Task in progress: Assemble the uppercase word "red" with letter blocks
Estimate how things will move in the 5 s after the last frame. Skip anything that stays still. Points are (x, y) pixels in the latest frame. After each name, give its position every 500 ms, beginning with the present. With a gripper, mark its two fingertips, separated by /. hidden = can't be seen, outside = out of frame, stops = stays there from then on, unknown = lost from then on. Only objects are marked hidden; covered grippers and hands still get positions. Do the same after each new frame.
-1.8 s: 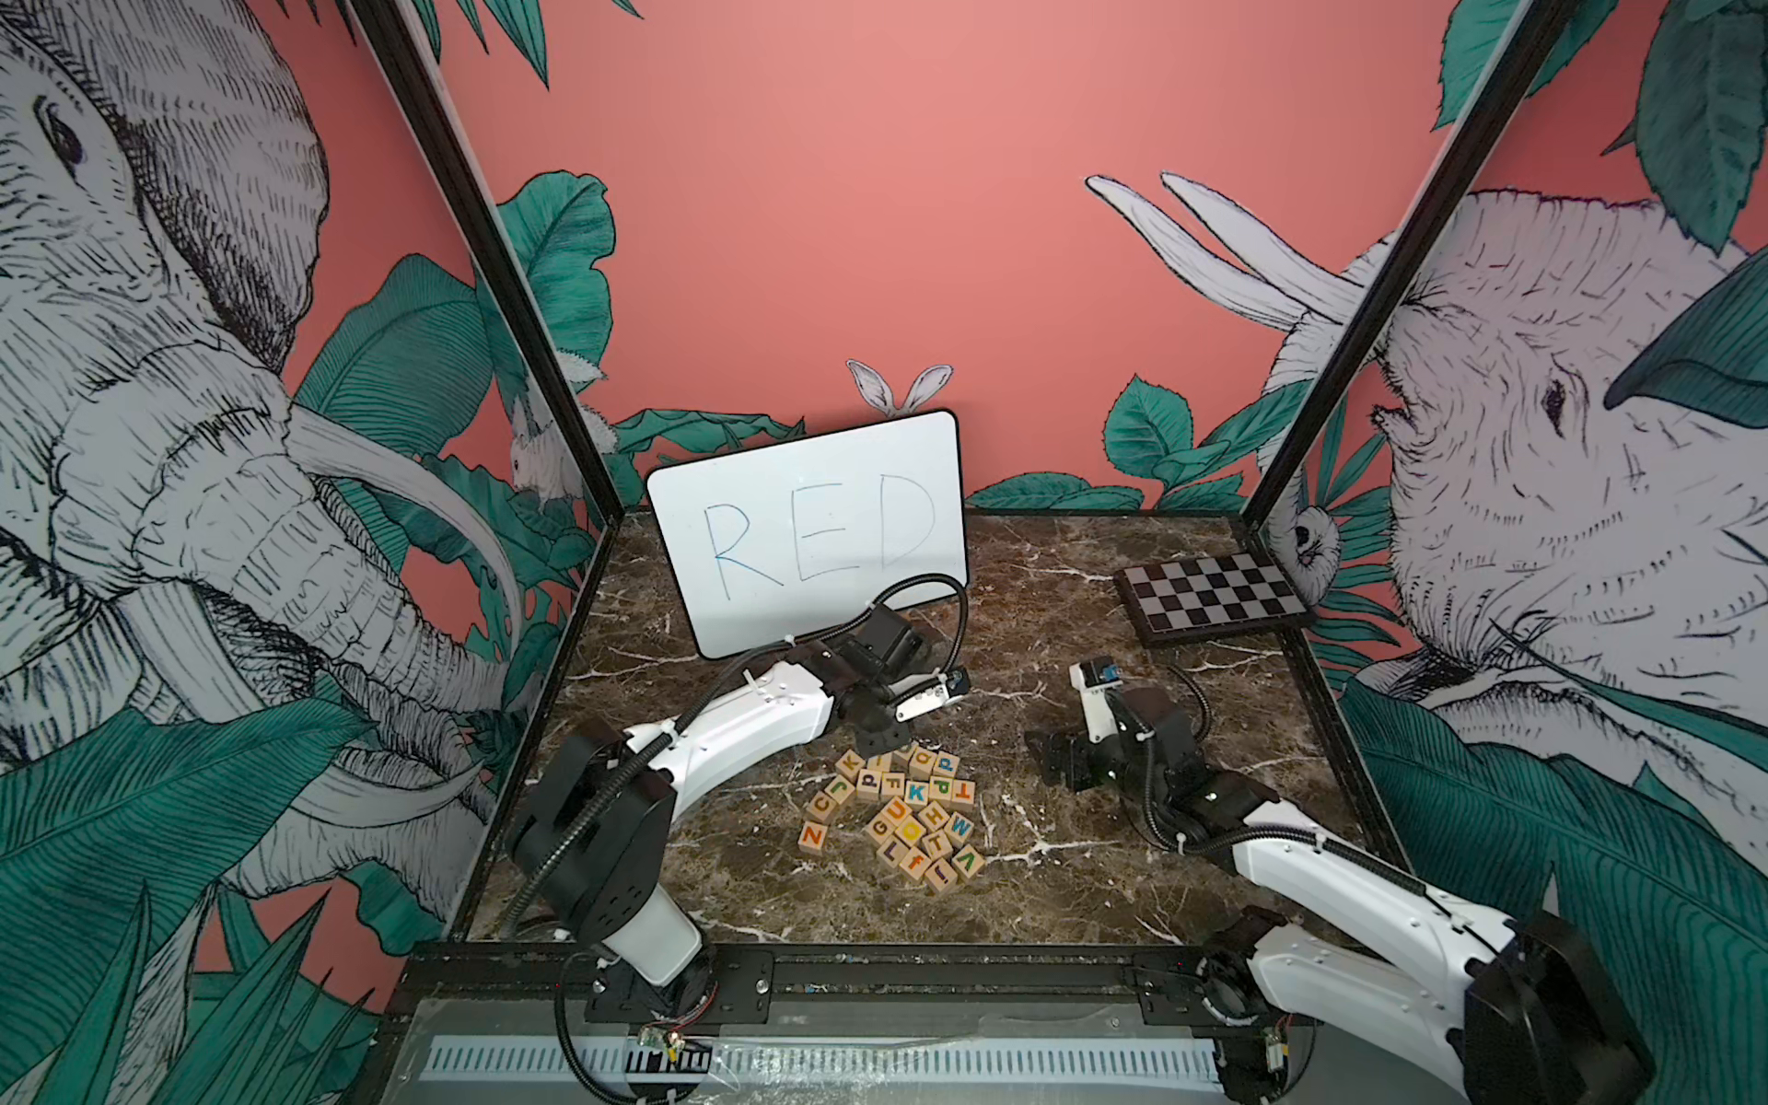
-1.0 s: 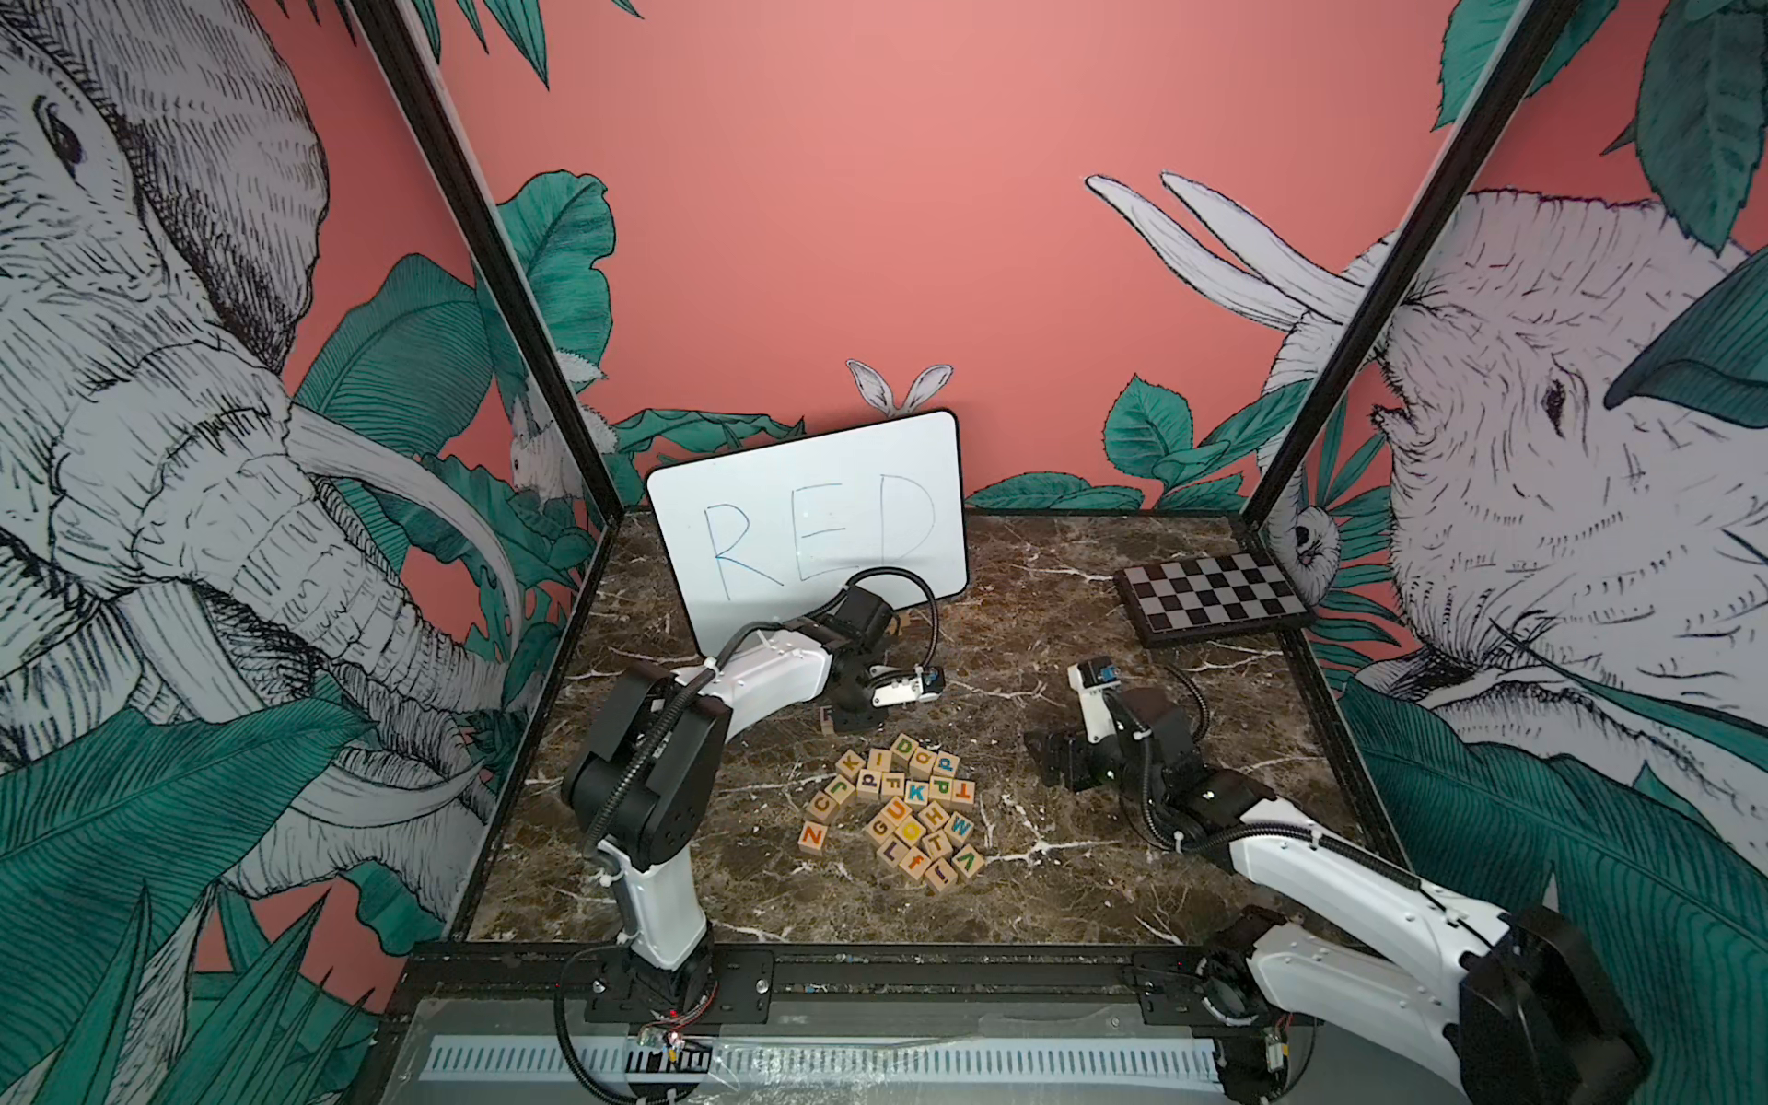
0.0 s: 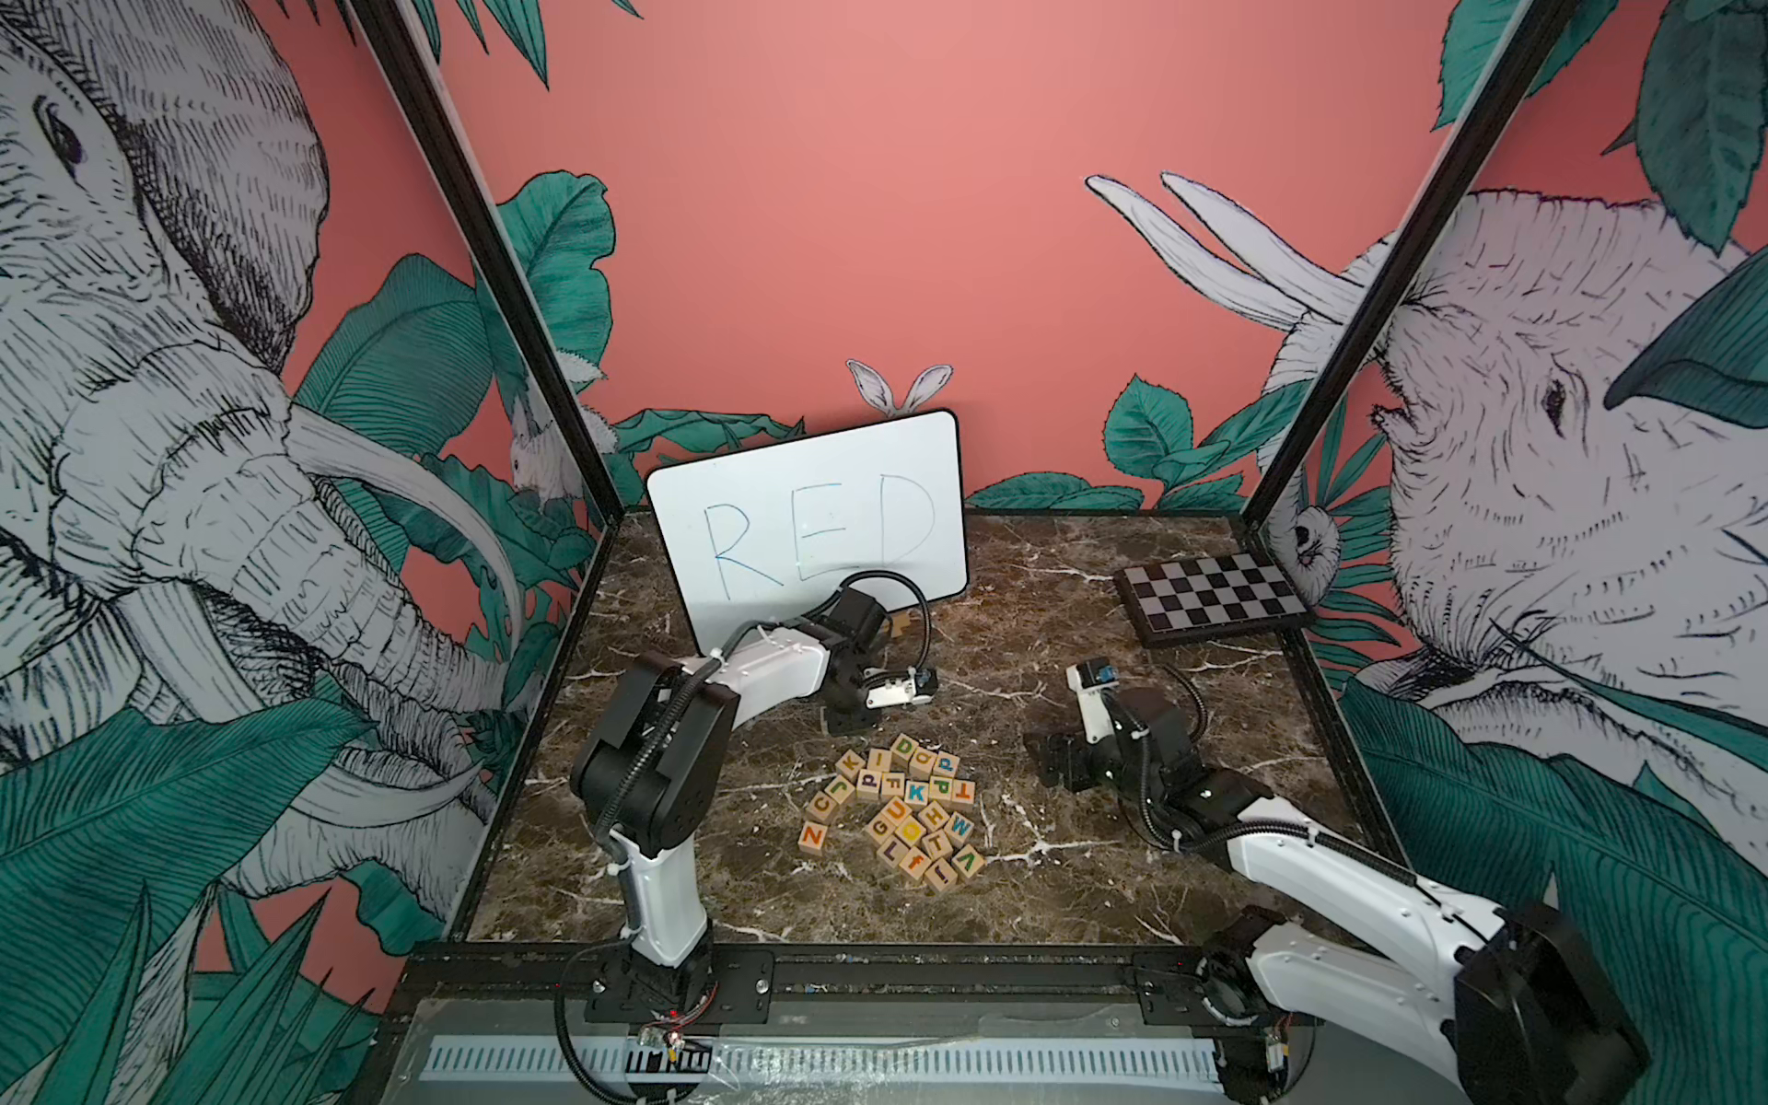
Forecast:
left gripper: (848, 718)/(873, 718) (845, 721)/(876, 721) (841, 714)/(869, 706) (822, 721)/(839, 734) (799, 726)/(807, 756) (805, 733)/(809, 766) (813, 743)/(816, 774) (815, 749)/(818, 779) stops
right gripper: (1036, 768)/(1028, 738) (1036, 768)/(1028, 738) (1034, 768)/(1026, 738) (1001, 755)/(988, 729) (946, 756)/(928, 733) (919, 757)/(899, 737) stops

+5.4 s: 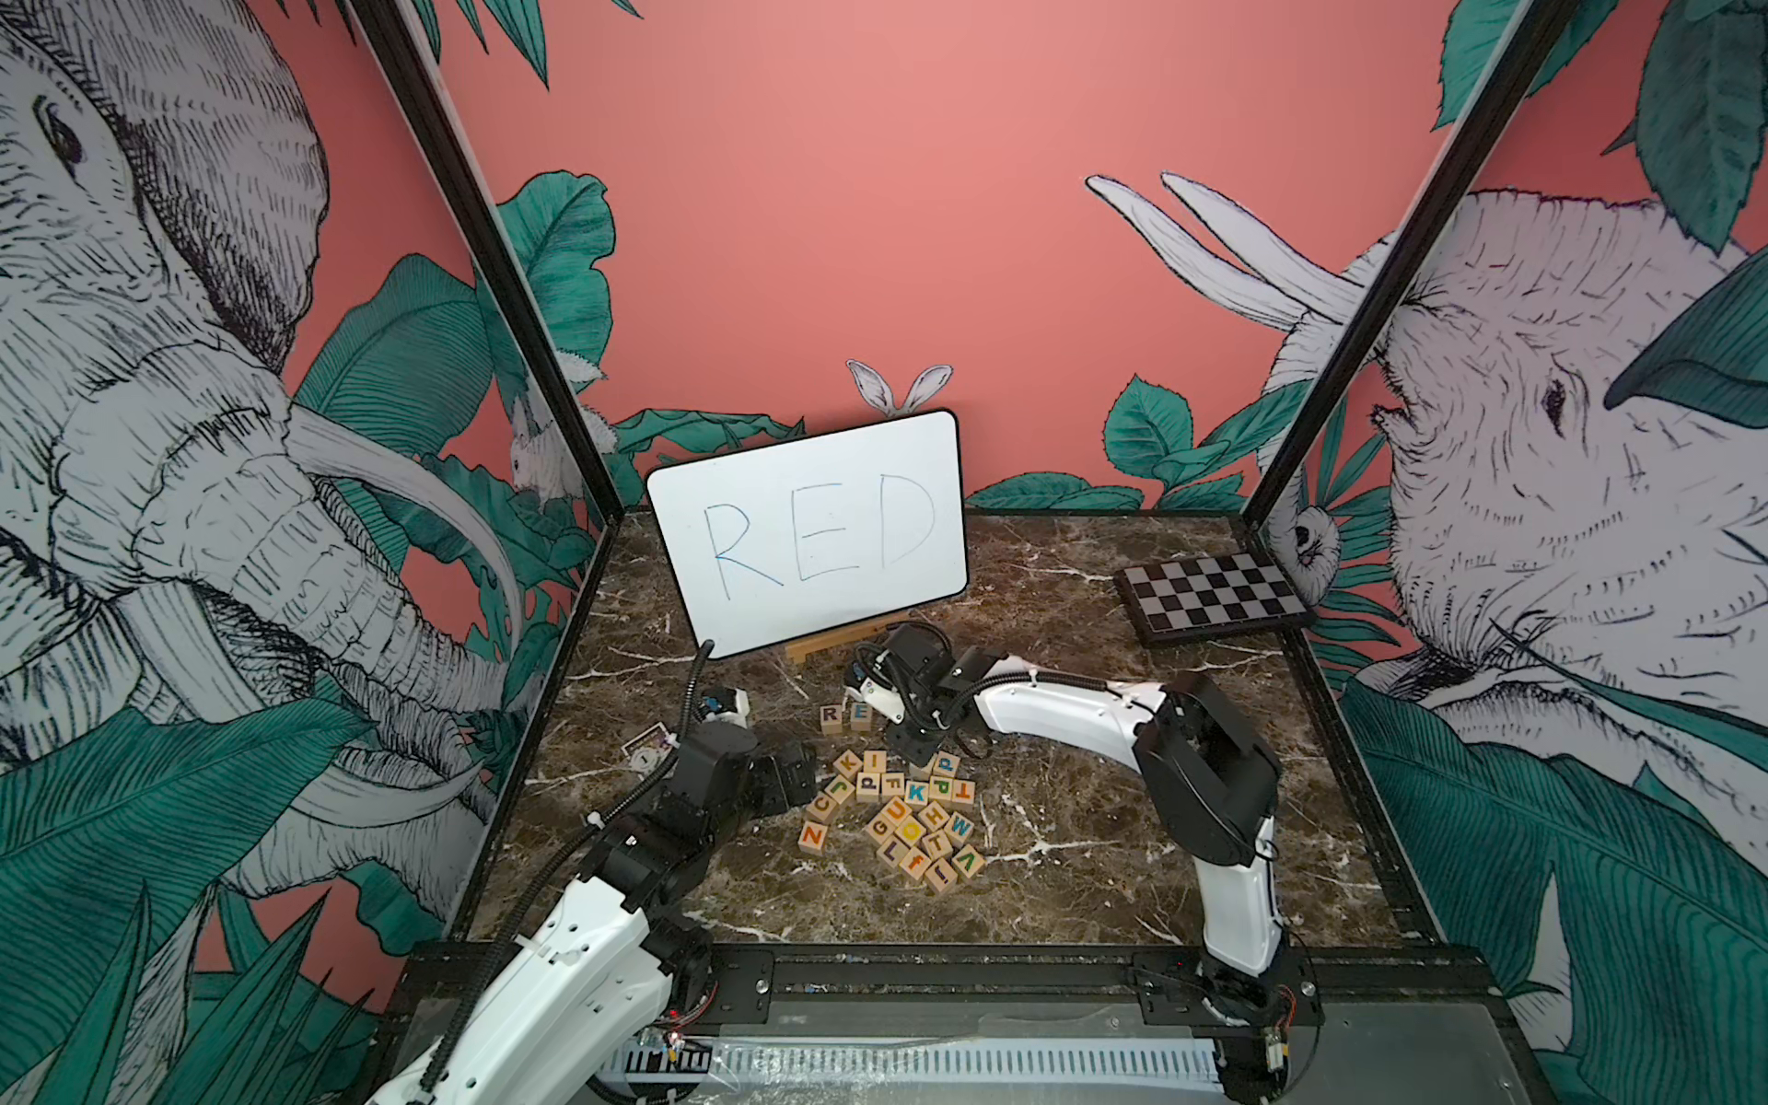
left gripper: (809, 760)/(812, 790) (807, 762)/(809, 793) (807, 765)/(809, 795) (807, 765)/(809, 796) (807, 763)/(809, 794) (800, 738)/(805, 771) (790, 710)/(800, 741) (730, 696)/(756, 708) (687, 693)/(717, 697) (688, 682)/(719, 685) (692, 672)/(723, 675)
right gripper: (912, 754)/(892, 740) (912, 738)/(892, 724) (909, 731)/(890, 719) (911, 726)/(889, 715) (922, 728)/(898, 713) (952, 725)/(931, 704) (1073, 728)/(1065, 686) (1124, 732)/(1121, 700) (1152, 723)/(1151, 696) (1144, 712)/(1144, 685) (1141, 703)/(1141, 677)

